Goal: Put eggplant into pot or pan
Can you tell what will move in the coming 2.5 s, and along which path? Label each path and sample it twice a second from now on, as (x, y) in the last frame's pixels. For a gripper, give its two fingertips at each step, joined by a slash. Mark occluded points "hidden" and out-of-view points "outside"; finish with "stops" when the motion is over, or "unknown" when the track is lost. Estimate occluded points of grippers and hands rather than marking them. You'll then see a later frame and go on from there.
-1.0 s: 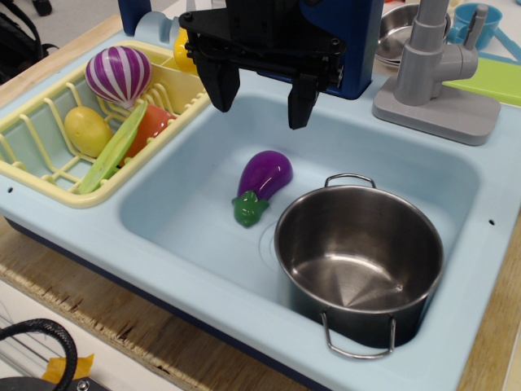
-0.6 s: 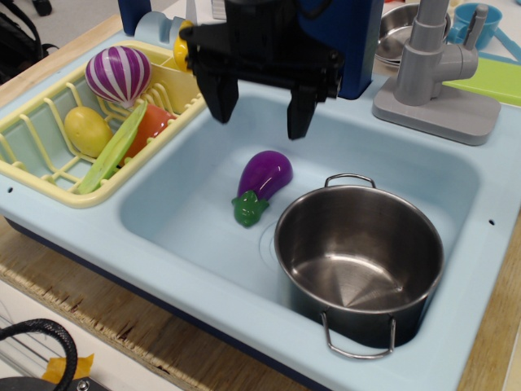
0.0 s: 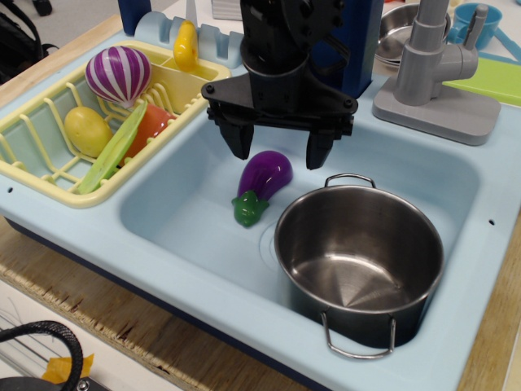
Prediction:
purple toy eggplant: (262, 186) (263, 186) (265, 187) (269, 187) (258, 172) (247, 158)
black gripper: (243, 158)/(313, 169) (241, 167)/(308, 177) (239, 182)/(302, 189) (244, 186)/(300, 188) (234, 168)/(289, 174) (222, 152)/(279, 160)

